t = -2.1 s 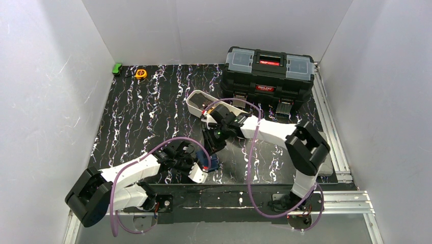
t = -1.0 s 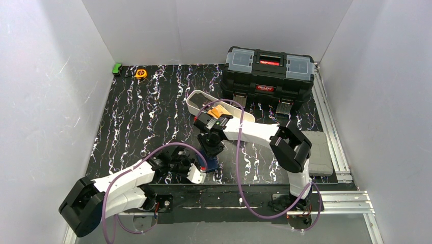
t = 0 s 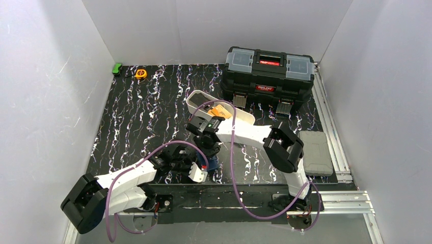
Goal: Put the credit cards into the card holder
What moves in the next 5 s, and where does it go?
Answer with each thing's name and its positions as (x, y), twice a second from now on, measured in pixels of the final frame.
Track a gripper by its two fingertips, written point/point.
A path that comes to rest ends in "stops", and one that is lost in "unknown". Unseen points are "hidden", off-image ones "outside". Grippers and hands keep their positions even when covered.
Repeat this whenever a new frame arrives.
robot's right gripper: (206, 159)/(211, 156) (209, 157)/(214, 155) (209, 159)/(214, 156) (213, 158)/(215, 156) (216, 154)/(218, 153) (218, 151)/(218, 151) (212, 154)/(212, 154) (211, 156)/(218, 153) (214, 157)/(224, 152) (214, 157)/(220, 154) (217, 154)/(219, 154)

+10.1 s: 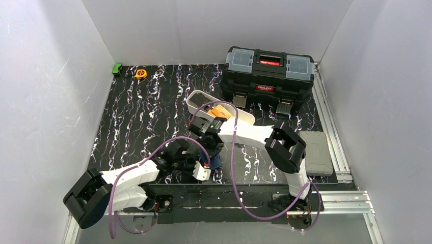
robot's left gripper: (205, 163)/(205, 166) (206, 163)/(205, 165) (206, 162)/(205, 164) (202, 158)/(201, 161) (195, 157)/(194, 160) (192, 156)/(192, 159) (193, 155)/(193, 158) (193, 156)/(193, 159) (194, 156)/(194, 159) (194, 157)/(194, 160) (176, 125)/(187, 141)
robot's right gripper: (213, 158)/(213, 158) (213, 159)/(213, 159) (209, 161)/(215, 158) (207, 160)/(214, 156) (209, 157)/(216, 153) (218, 154)/(218, 154) (216, 157)/(216, 157) (214, 157)/(214, 157) (214, 157)/(214, 157) (211, 157)/(215, 155) (218, 135)/(237, 130)

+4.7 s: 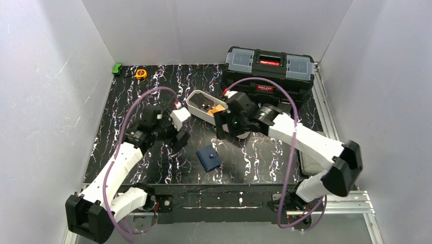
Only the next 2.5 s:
robot's left gripper: (177, 126)/(188, 142) (148, 120)/(165, 124) (152, 123)/(168, 126) (155, 124)/(171, 128) stops
robot's right gripper: (218, 136)/(236, 131) (289, 124)/(308, 131) (294, 124)/(312, 131) (290, 118)/(309, 124) (290, 117)/(308, 122) (288, 115)/(306, 119)

